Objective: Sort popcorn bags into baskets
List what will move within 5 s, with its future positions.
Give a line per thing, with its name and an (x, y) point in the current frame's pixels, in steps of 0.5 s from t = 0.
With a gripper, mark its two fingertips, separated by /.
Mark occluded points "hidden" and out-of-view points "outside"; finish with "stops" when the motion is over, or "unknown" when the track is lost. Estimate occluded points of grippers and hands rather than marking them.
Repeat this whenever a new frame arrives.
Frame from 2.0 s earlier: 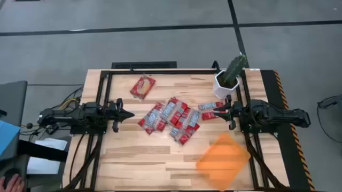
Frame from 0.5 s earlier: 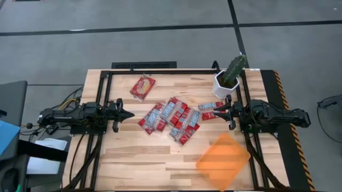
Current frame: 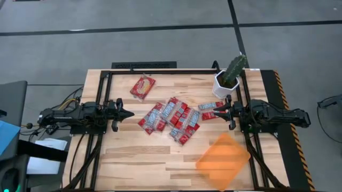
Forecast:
red popcorn bag with yellow label: (143, 87) (143, 87) (143, 87) (143, 87) (143, 87) (143, 87) (144, 87) (146, 87) (149, 87) (153, 86) (156, 85)
robot's left gripper: (135, 115)/(135, 115) (134, 108)/(134, 108) (129, 95)/(129, 95) (132, 90)/(133, 92) (132, 84)/(138, 88) (131, 81)/(137, 84) (135, 85)/(140, 87) (139, 91)/(142, 92) (144, 93)/(144, 93) (148, 84)/(148, 84) (151, 79)/(151, 79)
robot's right gripper: (213, 114)/(213, 110) (219, 103)/(218, 99) (221, 96)/(220, 93) (215, 93)/(216, 88) (198, 99)/(201, 91) (191, 101)/(194, 94) (190, 100)/(194, 93) (190, 100)/(194, 93) (190, 98)/(194, 92) (183, 98)/(188, 94) (175, 87)/(178, 86)

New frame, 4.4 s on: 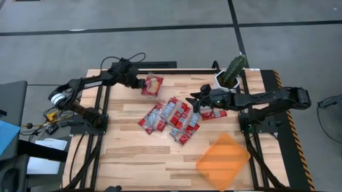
red popcorn bag with yellow label: (152, 86) (155, 85) (158, 85) (161, 84) (166, 86) (193, 106) (207, 127) (216, 148) (219, 158) (218, 163) (217, 167)
robot's left gripper: (147, 86)/(147, 86) (150, 78)/(150, 78) (153, 83)/(153, 83) (154, 85)/(154, 85) (153, 85)/(155, 87) (152, 85)/(154, 87) stops
robot's right gripper: (186, 98)/(190, 94) (177, 89)/(180, 87) (168, 84)/(171, 81) (163, 86)/(165, 85) (167, 87)/(167, 86) (196, 104)/(196, 104) (218, 134)/(218, 133) (221, 147)/(221, 146) (224, 158)/(224, 157) (222, 162)/(222, 161) (219, 165)/(219, 163)

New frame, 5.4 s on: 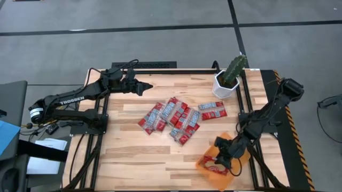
red and white popcorn bag: (213, 110) (213, 110) (213, 110) (213, 110) (213, 110) (213, 110) (213, 110) (213, 110) (211, 109) (208, 108) (191, 100)
red and white popcorn bag: (174, 111) (174, 111) (174, 111) (174, 111) (174, 111) (174, 111) (174, 111) (174, 111) (173, 111) (172, 111) (162, 109)
red and white popcorn bag: (152, 118) (152, 118) (152, 118) (152, 118) (152, 118) (152, 118) (152, 118) (152, 118) (151, 119) (151, 119) (143, 125)
red and white popcorn bag: (159, 117) (159, 117) (159, 117) (159, 117) (159, 117) (159, 117) (159, 117) (159, 117) (158, 117) (158, 117) (150, 119)
red and white popcorn bag: (188, 120) (188, 120) (188, 120) (188, 120) (188, 120) (188, 120) (188, 120) (188, 120) (187, 120) (186, 120) (179, 120)
robot's left gripper: (149, 84)/(153, 86) (149, 83)/(153, 85) (151, 84)/(155, 86) (169, 83)/(171, 85) (189, 84)/(192, 90) (197, 93)/(199, 98) (202, 98)/(202, 103) (203, 106)/(203, 106) (204, 110)/(204, 110) (192, 109)/(192, 109) (177, 107)/(177, 107)
robot's right gripper: (215, 164)/(216, 160) (219, 165)/(220, 160) (222, 166)/(223, 162) (223, 158)/(224, 156) (218, 147)/(219, 144) (218, 146)/(219, 144) (218, 145)/(219, 143) (218, 144)/(219, 142) (217, 143)/(219, 141) (216, 139)/(217, 137) (211, 130)/(213, 128)

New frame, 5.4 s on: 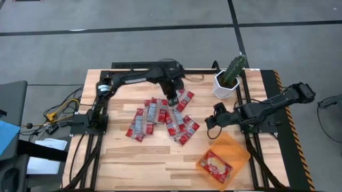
robot's left gripper: (175, 98)/(175, 98) (163, 81)/(165, 82) (171, 90)/(175, 92) (172, 94)/(176, 97) (173, 97)/(177, 100) (173, 98)/(177, 100) (173, 98)/(178, 100) (174, 87)/(177, 88) (176, 77)/(178, 83) (175, 91)/(178, 94) (175, 91)/(178, 94)
robot's right gripper: (204, 120)/(207, 119) (195, 111)/(198, 111) (191, 105)/(196, 106) (192, 105)/(198, 105) (193, 102)/(198, 103) (192, 103)/(198, 105) (190, 101)/(195, 103) (190, 101)/(195, 103) (190, 101)/(195, 102) (190, 100)/(195, 102) (185, 102)/(191, 104)

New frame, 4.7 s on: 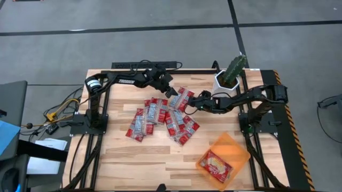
robot's left gripper: (175, 91)/(178, 94) (174, 95)/(178, 97) (175, 95)/(178, 97) (174, 96)/(178, 98) (174, 95)/(177, 98) (173, 98)/(175, 101) (174, 97)/(176, 99) (163, 70)/(163, 73) (136, 83)/(137, 85) (158, 87)/(159, 88) (169, 91)/(170, 93)
robot's right gripper: (189, 101)/(195, 103) (184, 102)/(190, 104) stops

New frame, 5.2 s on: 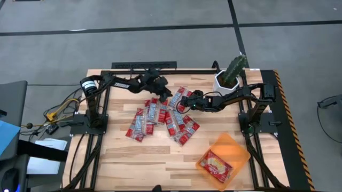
robot's left gripper: (172, 93)/(173, 95) (173, 100)/(174, 102) (174, 100)/(174, 102) (174, 97)/(175, 99) (176, 95)/(177, 96) (174, 93)/(174, 94) (166, 84)/(166, 84) (170, 91)/(170, 91) (174, 101)/(174, 101) (176, 109)/(176, 109) (176, 110)/(176, 110)

